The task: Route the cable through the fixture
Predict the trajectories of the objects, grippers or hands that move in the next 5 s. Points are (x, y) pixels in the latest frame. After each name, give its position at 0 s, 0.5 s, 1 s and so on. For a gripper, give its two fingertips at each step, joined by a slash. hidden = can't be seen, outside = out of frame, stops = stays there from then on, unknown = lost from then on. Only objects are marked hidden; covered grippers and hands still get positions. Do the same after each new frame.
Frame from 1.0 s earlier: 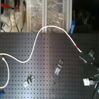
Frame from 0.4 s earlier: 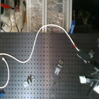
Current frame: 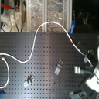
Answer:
white cable with red mark: (34, 46) (33, 43) (32, 42) stops
robot's right gripper: (89, 36)/(90, 36) (87, 31)/(87, 30) (86, 28)/(87, 27) (88, 25)/(89, 25) (92, 25)/(93, 25) (92, 25)/(92, 25) (90, 25)/(90, 26) (88, 23)/(88, 24) (89, 24)/(90, 25) (89, 25)/(90, 25) (88, 24)/(89, 25)

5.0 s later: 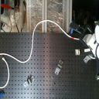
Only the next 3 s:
white cable with red mark: (33, 42) (33, 42) (32, 42) (31, 41) (31, 40) (30, 39) (30, 39)
robot's right gripper: (88, 24)/(89, 25) (88, 25)/(89, 26) (86, 25)/(87, 26) (83, 26)/(83, 26) (78, 28)/(79, 28) (75, 29)/(76, 29) (74, 29)/(75, 29)

